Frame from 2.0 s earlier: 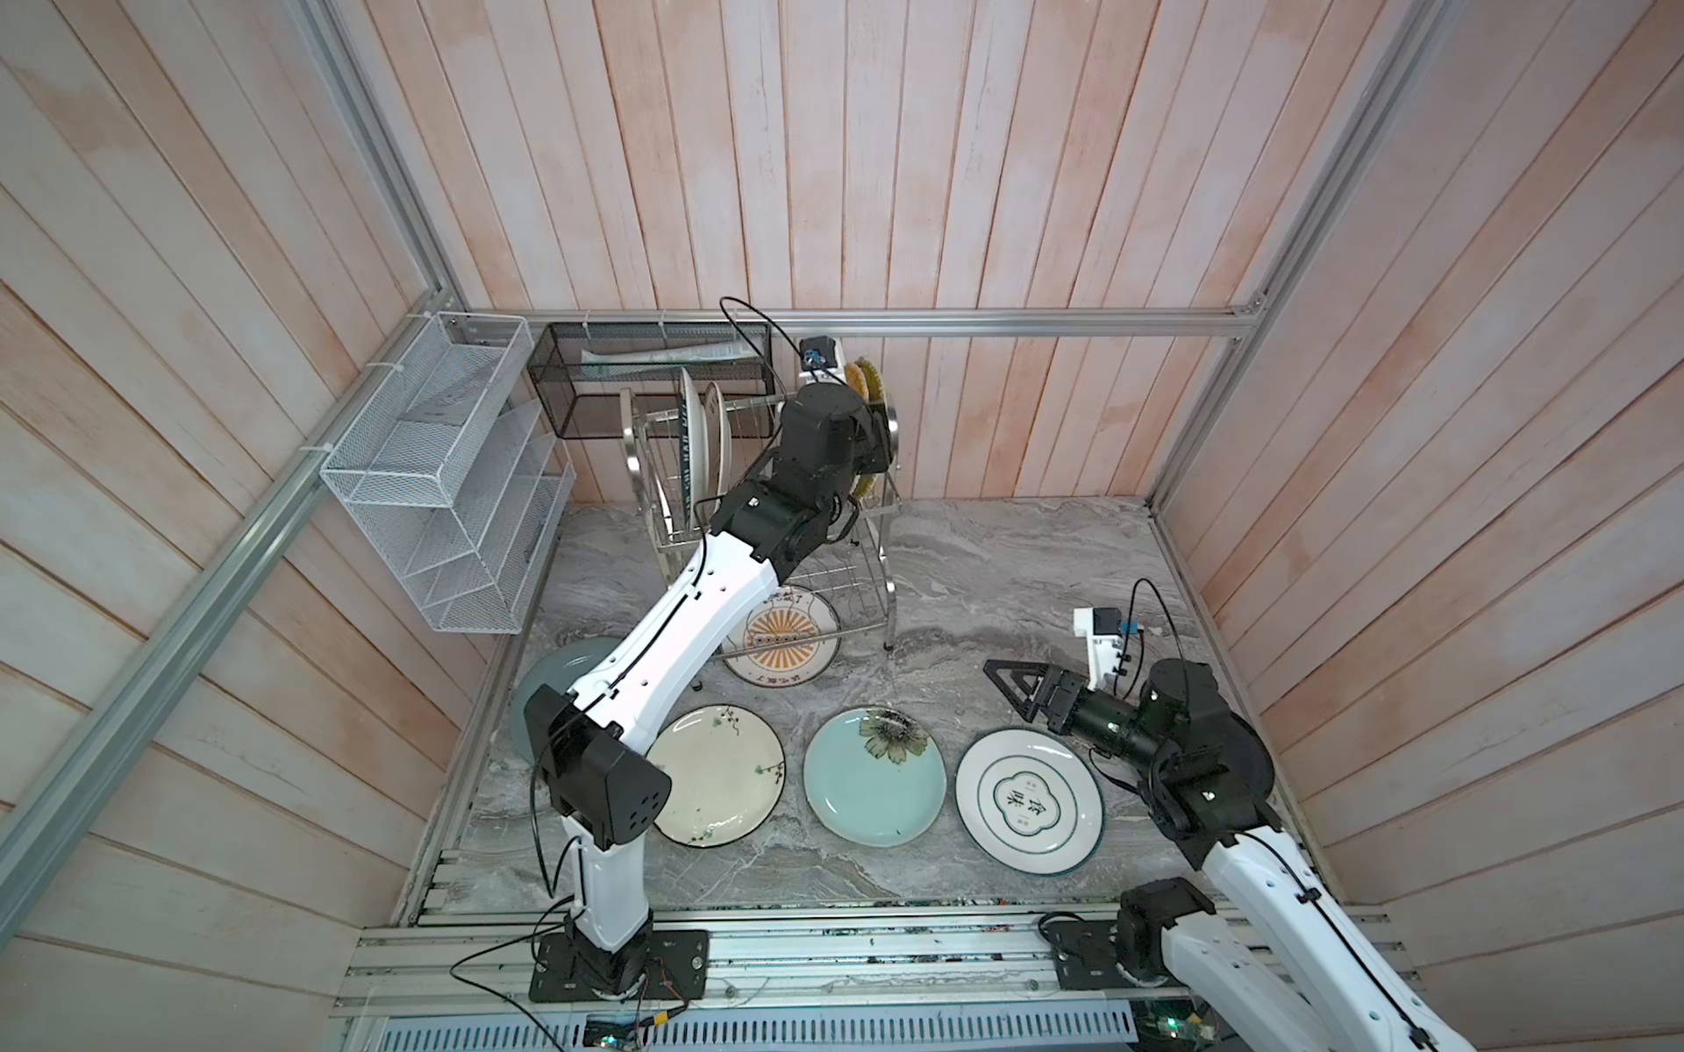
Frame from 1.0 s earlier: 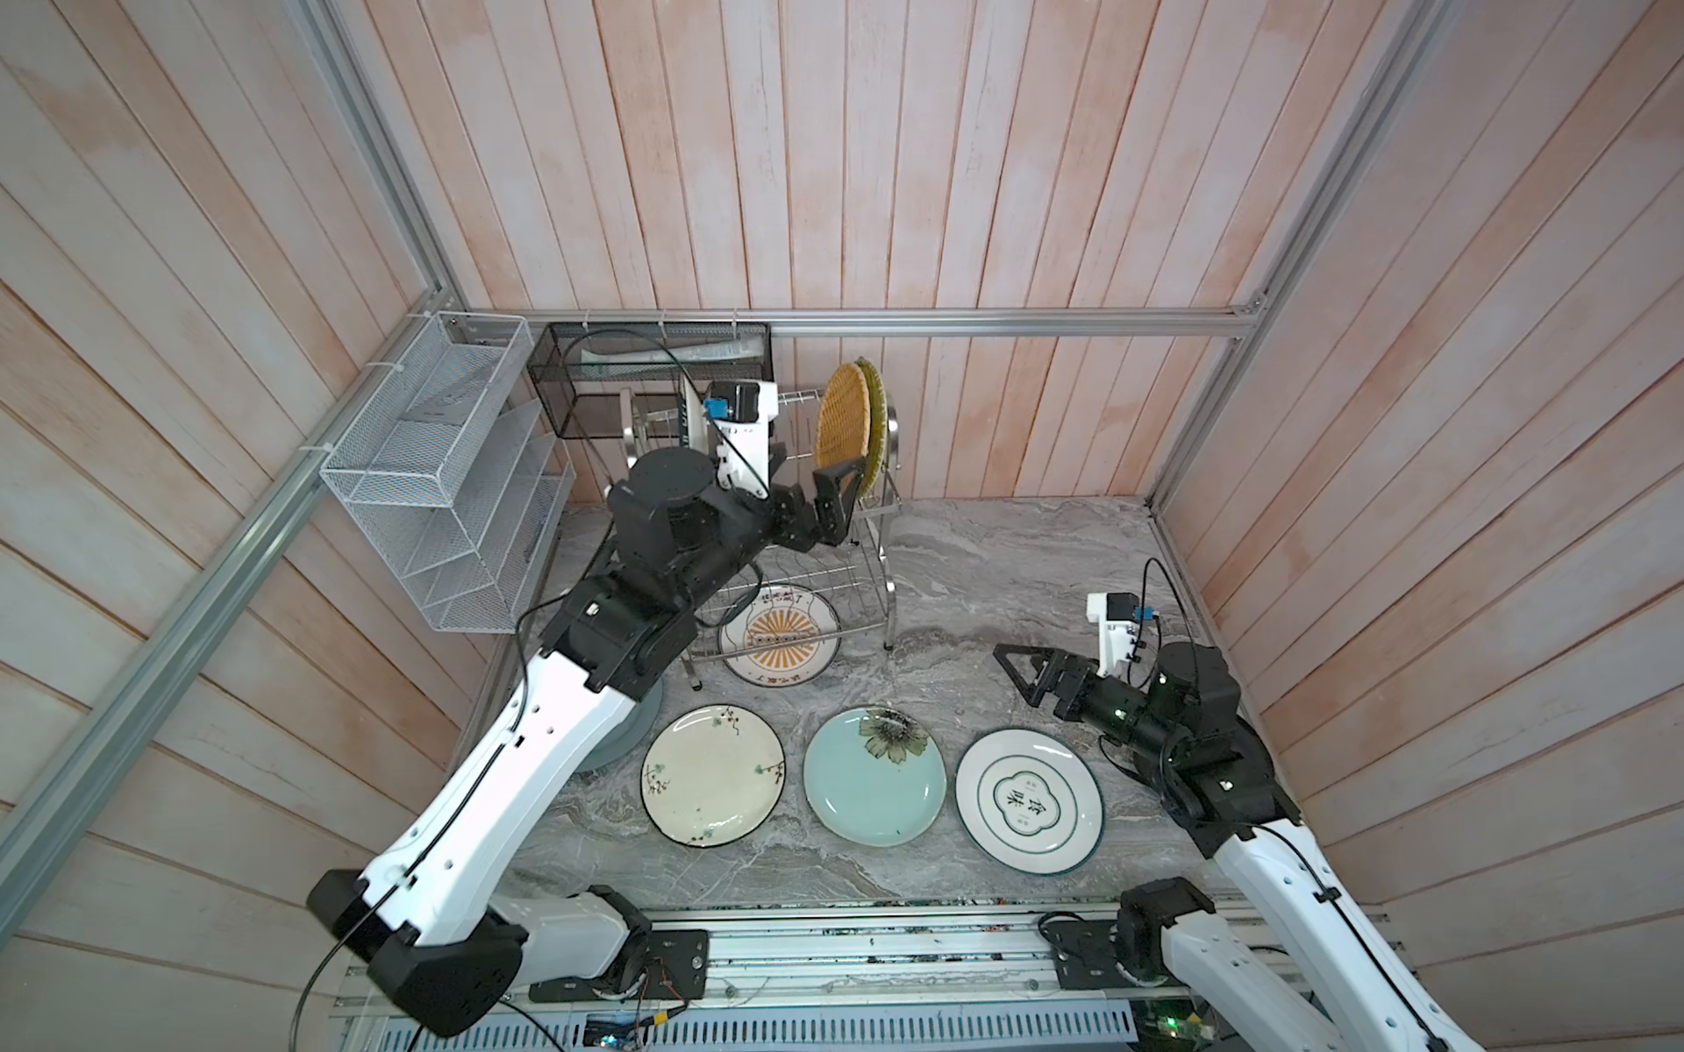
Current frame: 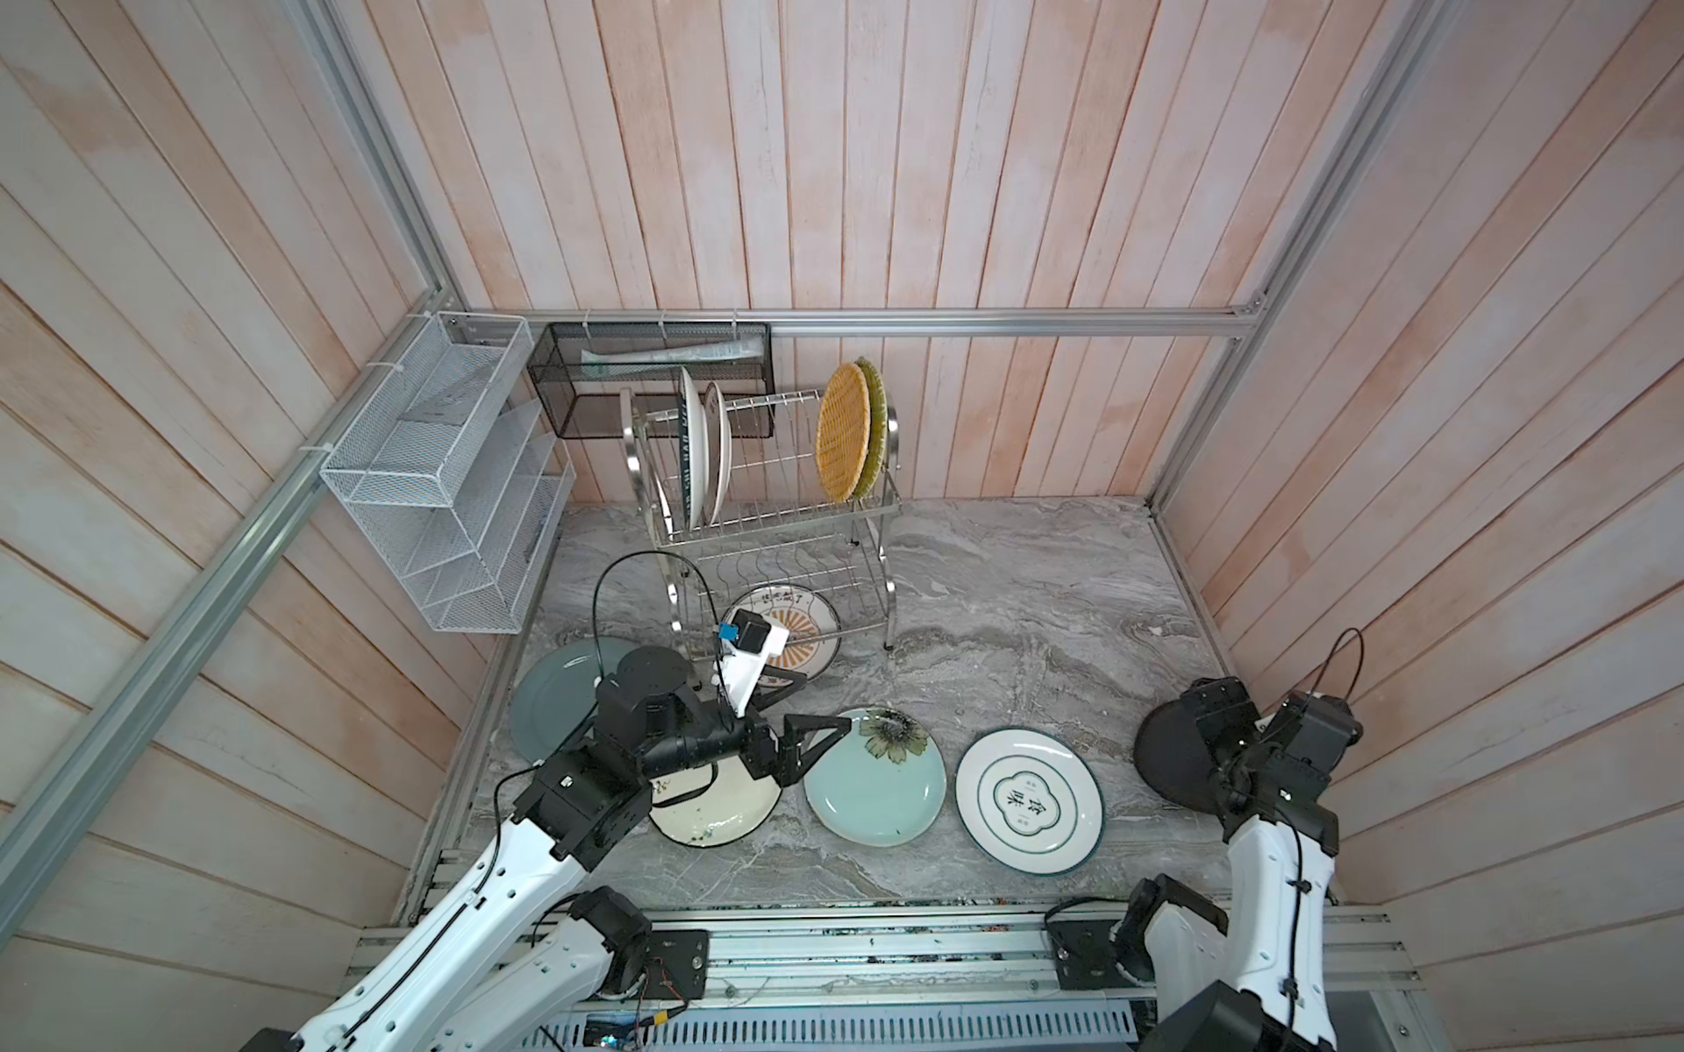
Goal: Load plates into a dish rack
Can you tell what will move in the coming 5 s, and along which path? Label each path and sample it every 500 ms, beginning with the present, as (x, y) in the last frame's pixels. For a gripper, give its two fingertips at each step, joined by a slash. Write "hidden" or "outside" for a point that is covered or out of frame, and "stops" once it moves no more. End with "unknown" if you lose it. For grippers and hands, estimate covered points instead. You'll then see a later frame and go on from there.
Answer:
black plate: (1203, 755) (1203, 755) (1203, 753) (1185, 736) (1135, 712) (1104, 661) (1056, 645) (1026, 644) (1024, 646) (1024, 647) (981, 657)
robot's left gripper: (808, 681)/(849, 726) (815, 692)/(852, 737) (818, 695)/(853, 740) (812, 690)/(848, 737) (805, 686)/(843, 733) (800, 683)/(842, 727) (876, 704)/(924, 758) (998, 685)/(1026, 742) (1028, 687)/(1033, 718) (1040, 686)/(1040, 690) (1005, 696)/(1006, 701)
robot's right gripper: (1200, 683)/(1231, 746) (1236, 765)/(1245, 833) (1217, 771)/(1222, 820) (1202, 786)/(1202, 789) (1171, 755)/(1172, 758) (1149, 699)/(1150, 702) (1100, 678)/(1100, 681) (1072, 672)/(1073, 675) (1062, 675)/(1063, 678) (1069, 674)/(1070, 677) (1056, 615)/(1073, 665)

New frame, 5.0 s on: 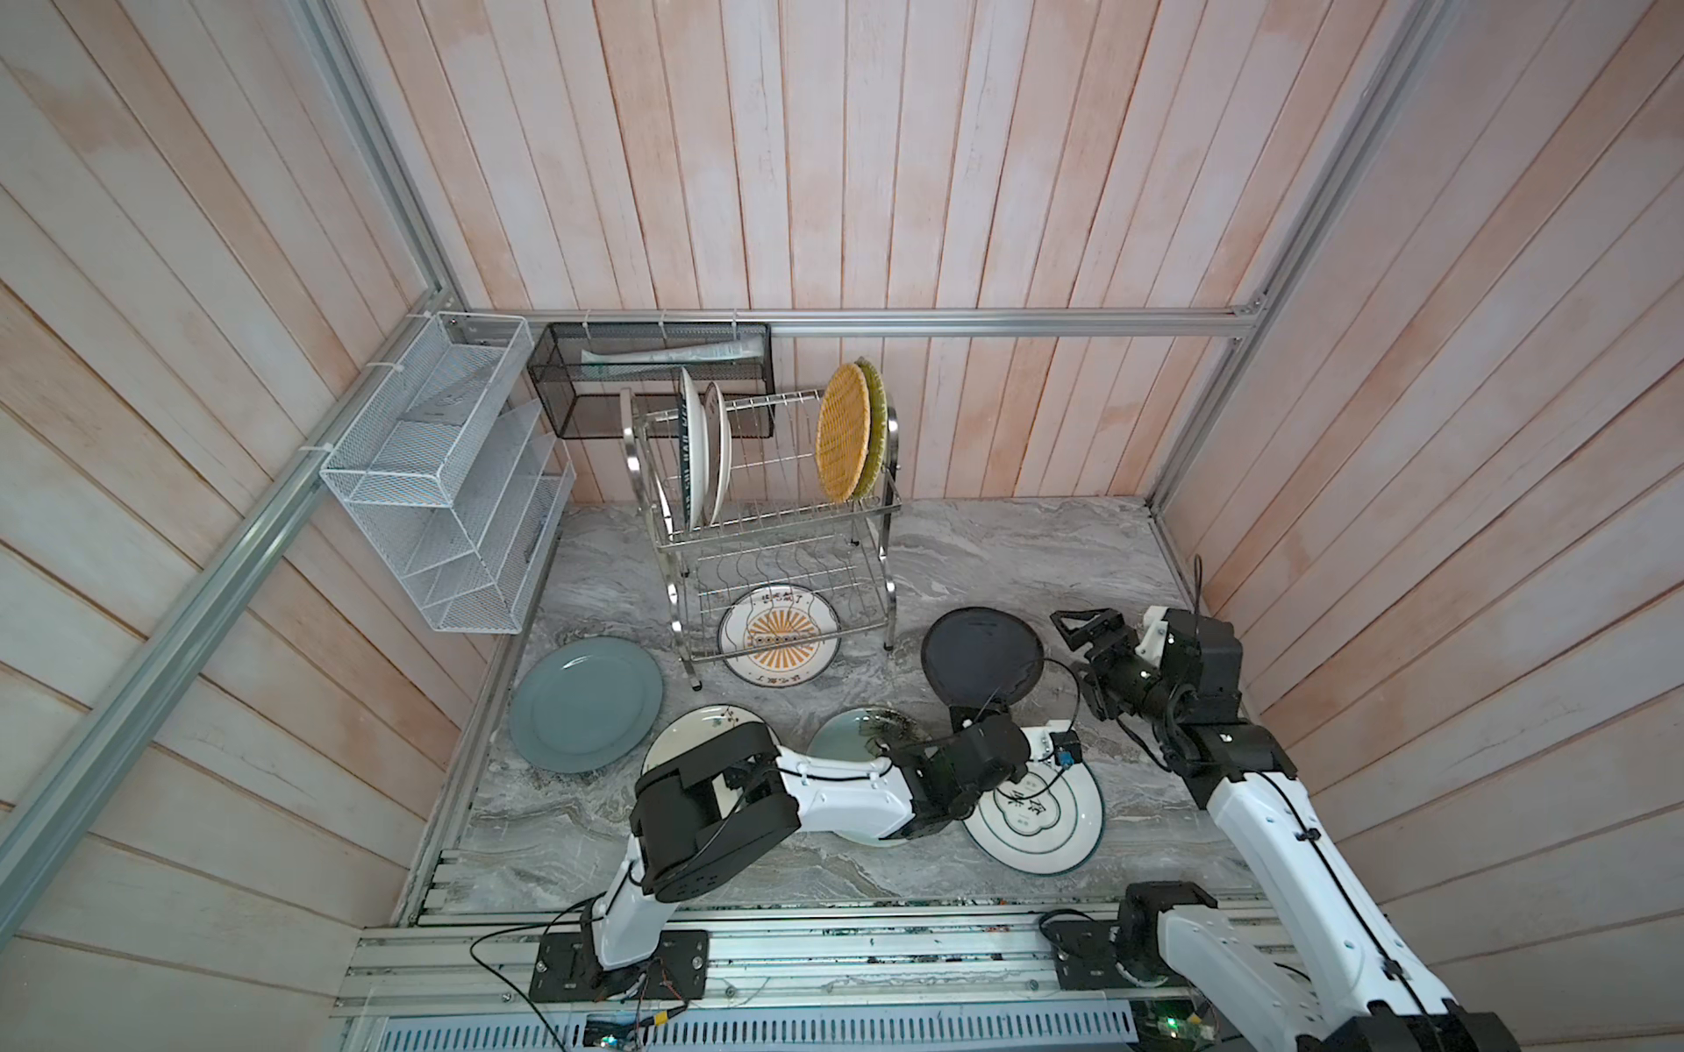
black plate: (981, 657) (952, 663) (927, 614) (893, 545) (859, 476) (828, 417) (823, 426) (822, 433) stops
robot's left gripper: (1005, 696)/(1006, 701) (966, 697)/(970, 703) (928, 625)/(934, 629) (869, 469)/(876, 470) (828, 404)/(834, 403) (839, 400)/(845, 399) (829, 403)/(834, 401) (830, 418)/(835, 416) (825, 410)/(841, 406) (826, 401)/(855, 393) (784, 367)/(849, 357)
robot's right gripper: (1056, 615)/(1073, 665) (1057, 562)/(1079, 602) (1023, 592)/(1041, 606) (943, 643)/(965, 624) (906, 675)/(930, 648) (900, 681)/(923, 648) stops

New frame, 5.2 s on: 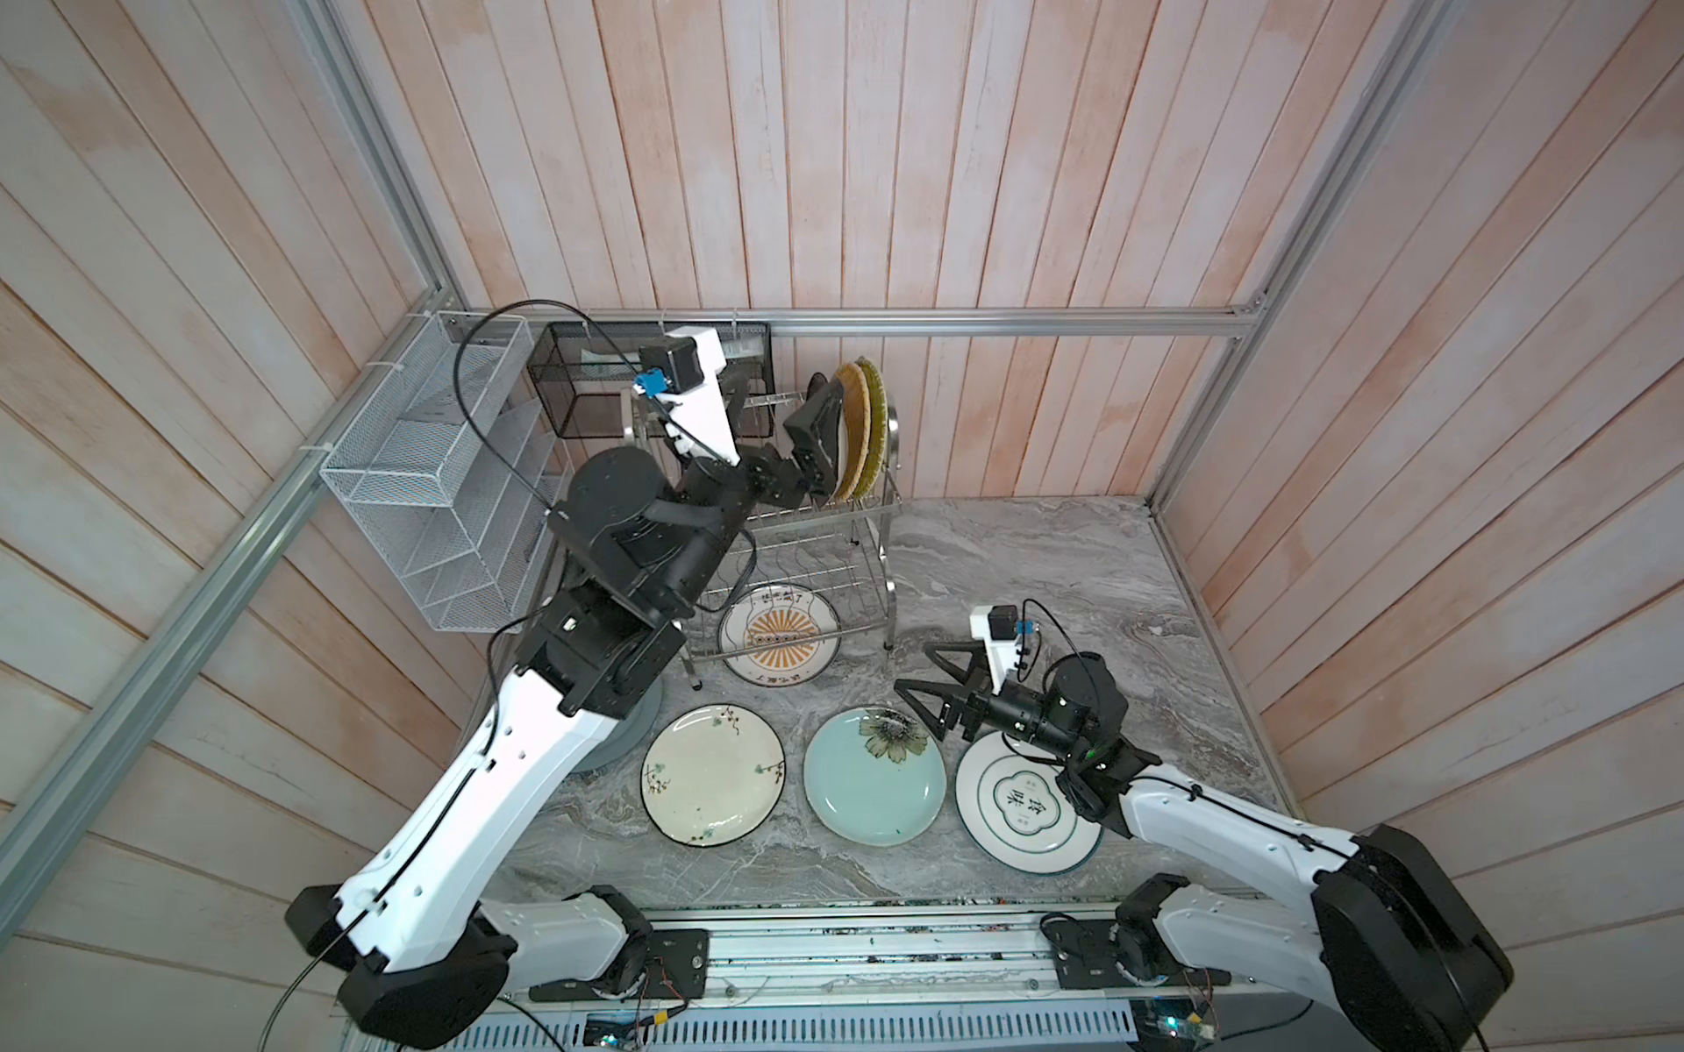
white plate with black emblem: (1029, 800) (1029, 800) (1029, 800) (1027, 800) (1021, 800) (1013, 800) (1008, 797) (1014, 749) (1026, 731) stops
robot's left gripper: (751, 378)/(840, 388) (773, 609)/(832, 667) (754, 698)/(807, 742) stops
robot's right gripper: (897, 684)/(924, 650) (913, 673)/(943, 640) (970, 677)/(1012, 682) (1077, 723)/(1114, 775) (1072, 766)/(1091, 802) (1065, 775)/(1082, 805) (1068, 787)/(1077, 803) (1075, 777)/(1077, 782) (1079, 754)/(1088, 773) (1075, 747)/(1085, 767) (1074, 744)/(1076, 748)

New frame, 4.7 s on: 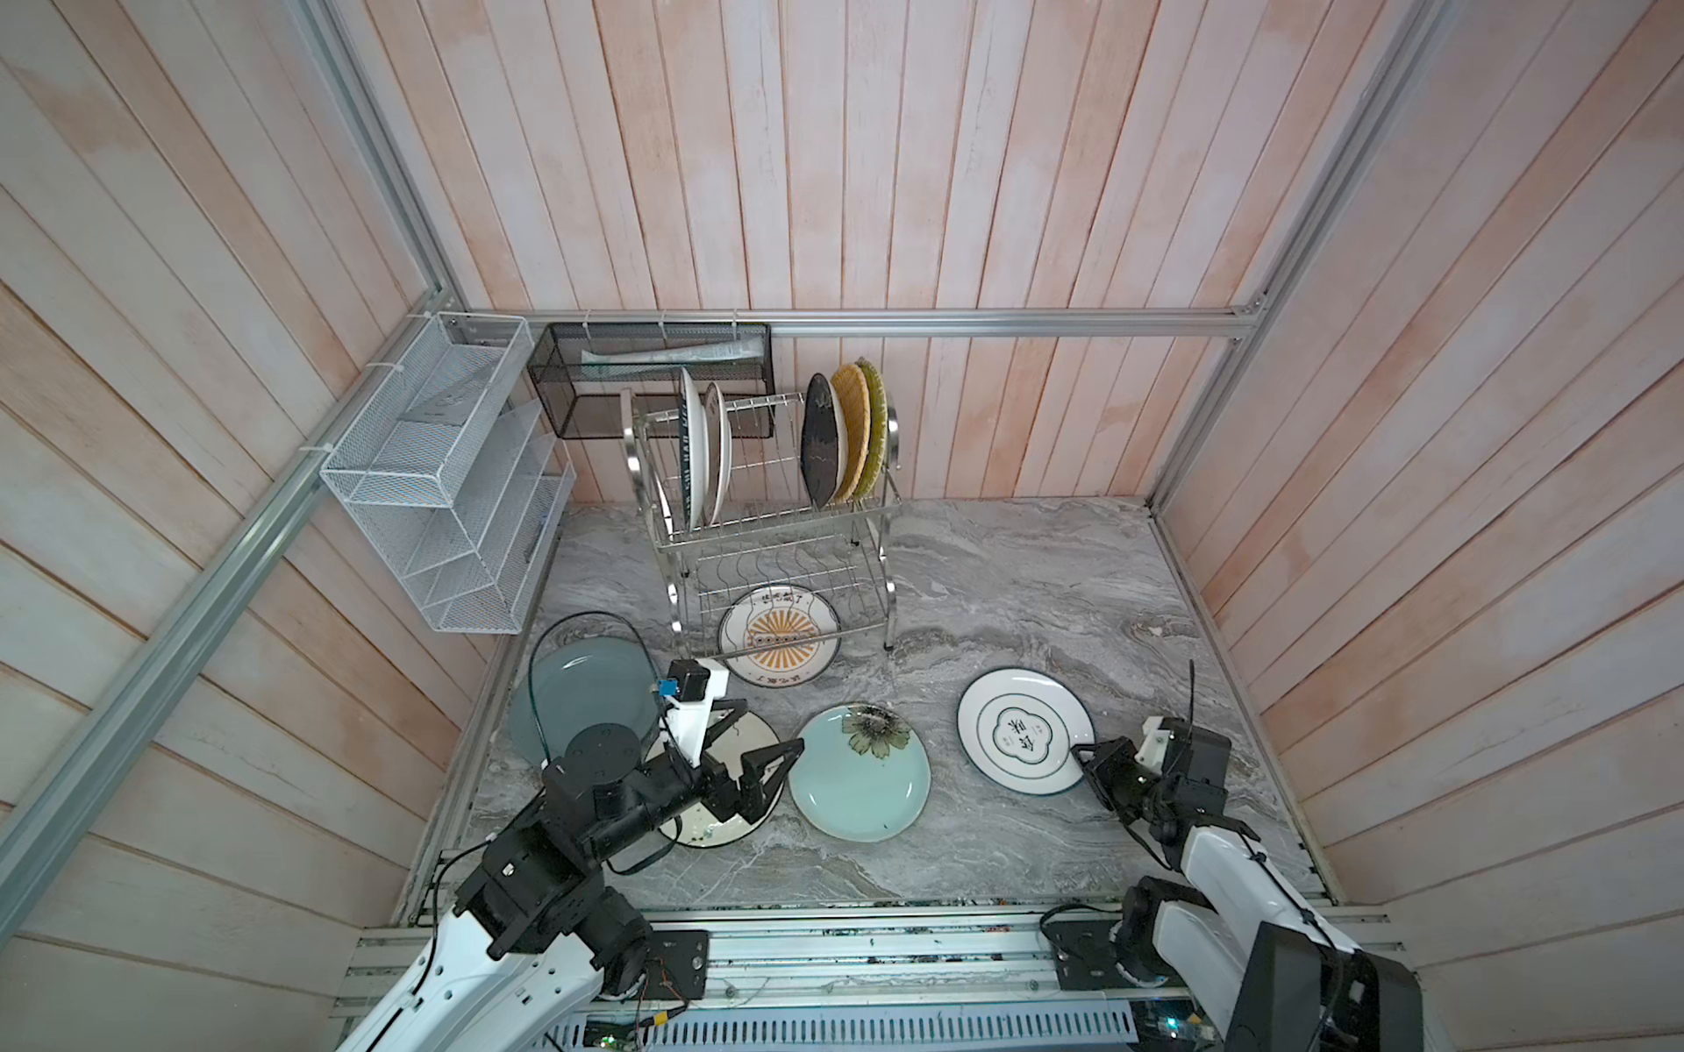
white plate with black emblem: (1026, 731) (1029, 713) (995, 666) (972, 653) (969, 659) (973, 668) (952, 685) (917, 690) (884, 644) (830, 429) (802, 354)
robot's left gripper: (749, 706)/(802, 745) (750, 705)/(803, 744) (818, 708)/(868, 751) (970, 705)/(1005, 778) (995, 707)/(1004, 741) (1003, 709)/(1004, 712) (984, 713)/(985, 717) (943, 745)/(945, 749) (884, 684)/(887, 688) (836, 439)/(841, 440) (818, 354)/(822, 353)
robot's right gripper: (1074, 749)/(1082, 763) (1080, 737)/(1082, 741) (1061, 664)/(1063, 667) (1028, 672)/(1031, 676) (1030, 674)/(1033, 678) (1035, 678)/(1037, 682) (1014, 652)/(1040, 686) (995, 614)/(1032, 649) (971, 625)/(996, 635) (922, 683)/(948, 650) (922, 695)/(950, 657)

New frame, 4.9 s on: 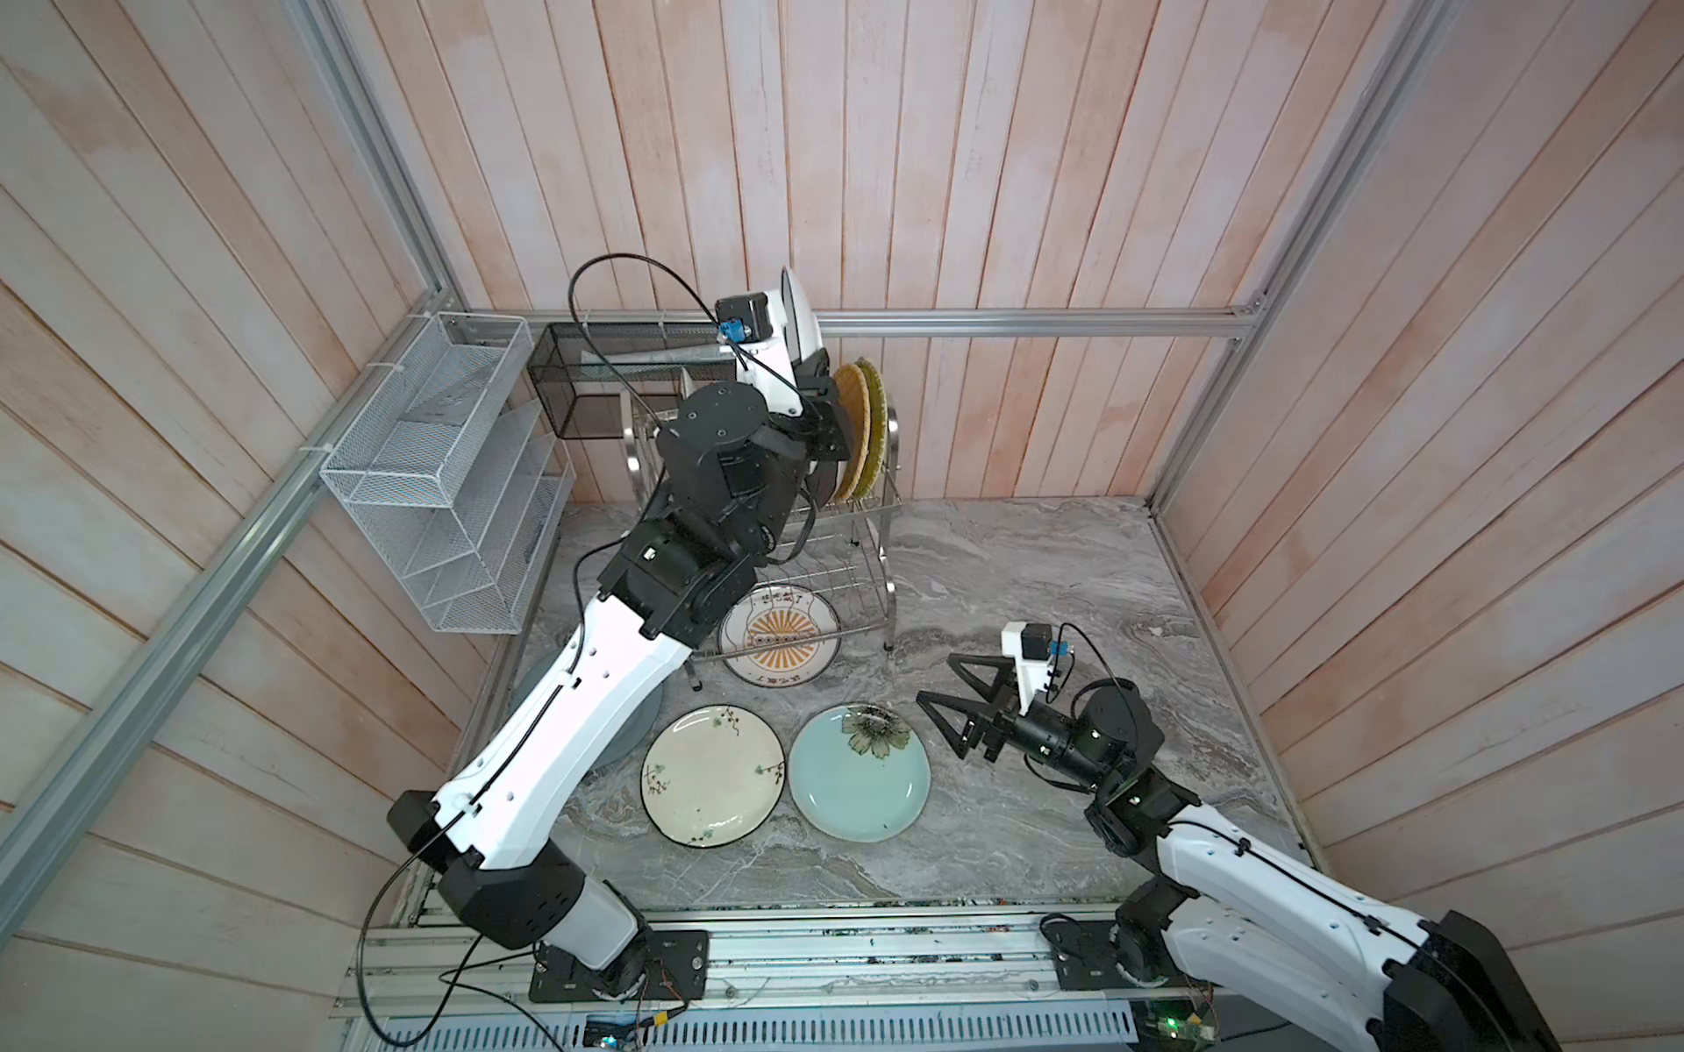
white plate with black emblem: (803, 347) (799, 383) (795, 418) (795, 420) stops
robot's left gripper: (818, 355)/(823, 354) (793, 372)/(797, 372) (806, 389)/(810, 388) (808, 391)/(812, 390) (813, 394)/(816, 394) (805, 405)/(808, 404) (803, 406)/(820, 402) (801, 383)/(823, 379) (752, 378)/(815, 374) (632, 588)/(714, 609) (696, 714)/(758, 705)
robot's right gripper: (920, 694)/(949, 659) (919, 696)/(947, 656) (915, 697)/(943, 658) (914, 697)/(943, 659) (913, 698)/(941, 660) (911, 699)/(939, 661) (910, 700)/(938, 662) (909, 700)/(937, 663) (915, 686)/(953, 656) (902, 643)/(956, 632) (884, 604)/(932, 601)

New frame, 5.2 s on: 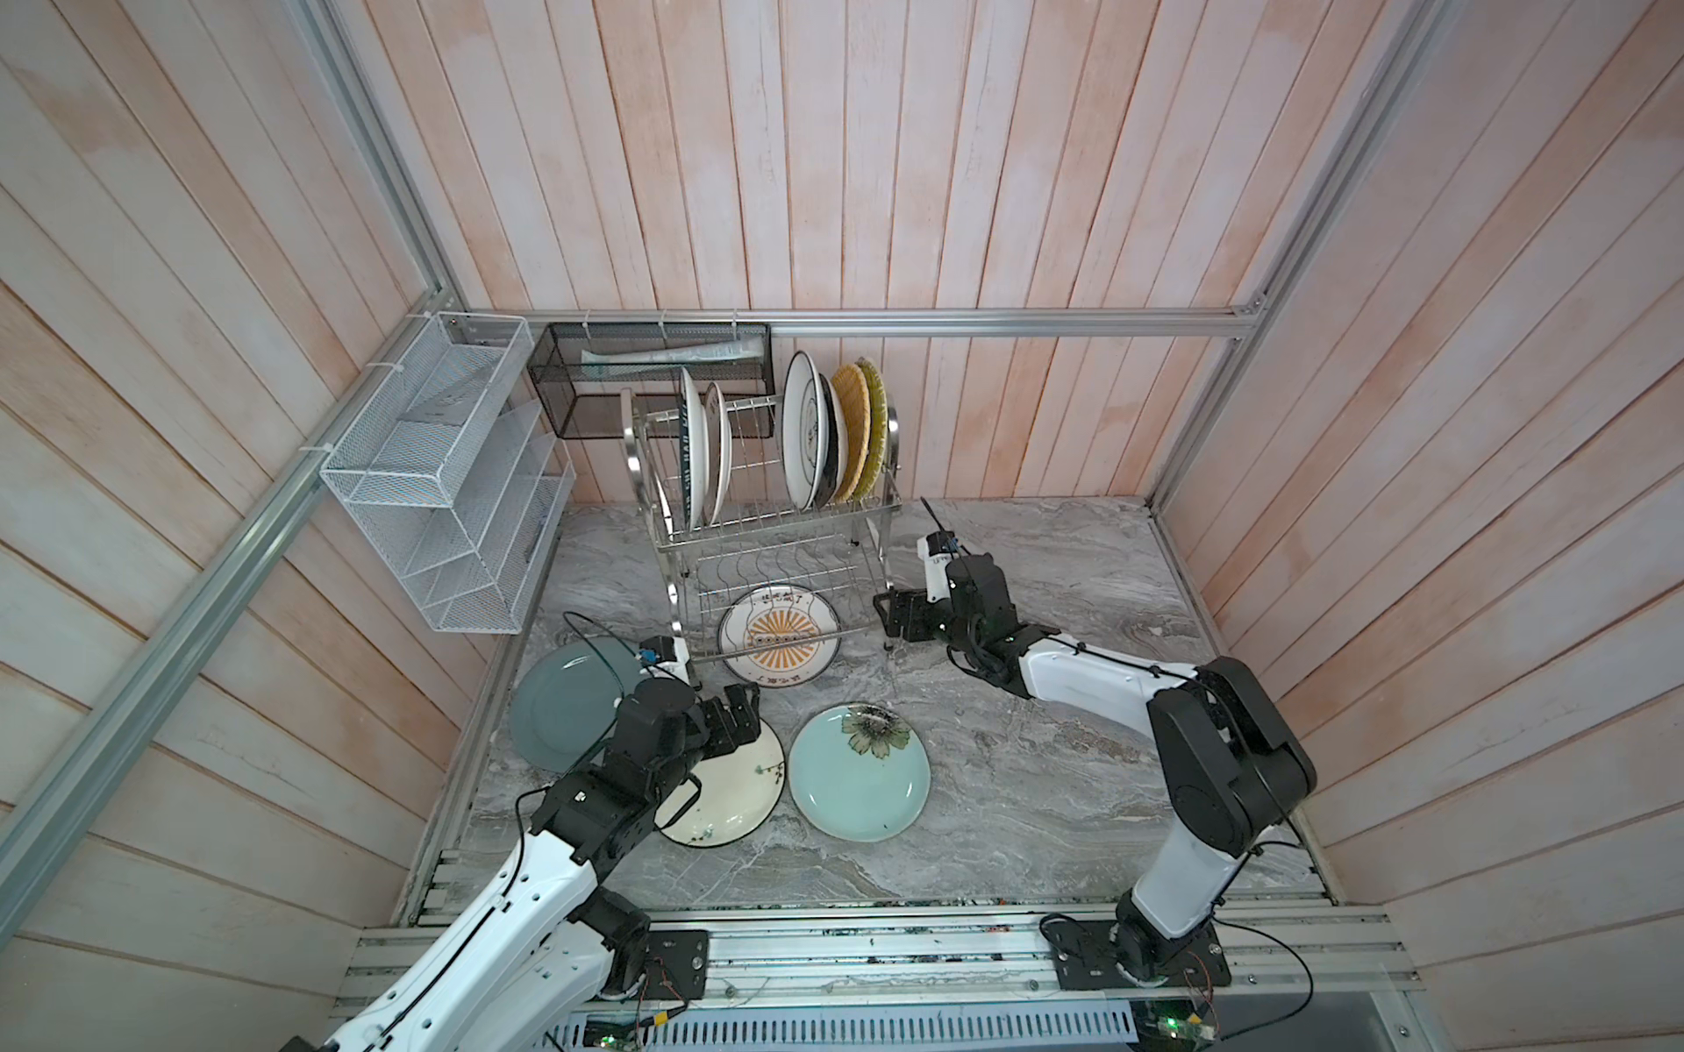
black plate: (824, 439) (826, 439) (826, 439) (833, 437) (853, 438) (919, 445) (972, 453) (992, 457) stops
white plate with black emblem: (805, 429) (805, 429) (805, 429) (813, 429) (835, 429) (904, 433) (956, 439) (977, 442) stops
orange sunburst plate: (779, 634) (779, 634) (779, 634) (779, 634) (781, 633) (801, 623) (817, 614) stops
chrome dish rack: (768, 531) (768, 531) (768, 531) (776, 528) (798, 523) (860, 523) (912, 528) (931, 531) stops
orange woven plate: (845, 431) (847, 431) (847, 431) (855, 432) (877, 435) (944, 442) (999, 449) (1021, 452) stops
yellow-green woven plate: (863, 429) (866, 429) (866, 429) (873, 429) (895, 432) (964, 440) (1020, 447) (1042, 450) stops
white plate with dark patterned rim: (692, 447) (695, 447) (695, 447) (702, 444) (724, 439) (789, 439) (840, 443) (860, 443) stops
small white plate with reddish pattern: (718, 452) (718, 452) (718, 452) (726, 449) (748, 444) (813, 447) (864, 452) (884, 453) stops
robot's left gripper: (696, 705)/(756, 688) (674, 677)/(713, 660) (658, 657)/(689, 643) (676, 628)/(687, 625) (697, 617)/(706, 615) (750, 617)/(759, 616) (798, 621)/(806, 622) (818, 629)/(827, 630) (804, 624)/(837, 623) (734, 635)/(764, 626) (759, 637)/(780, 623)
robot's right gripper: (875, 600)/(918, 597) (873, 592)/(902, 590) (872, 590)/(888, 588) (872, 589)/(882, 587) (891, 595)/(900, 593) (944, 602)/(953, 602) (992, 607)/(1001, 607) (1014, 611)/(1023, 611) (1015, 608)/(1030, 614) (1019, 599)/(1045, 612) (1033, 607)/(1067, 616)

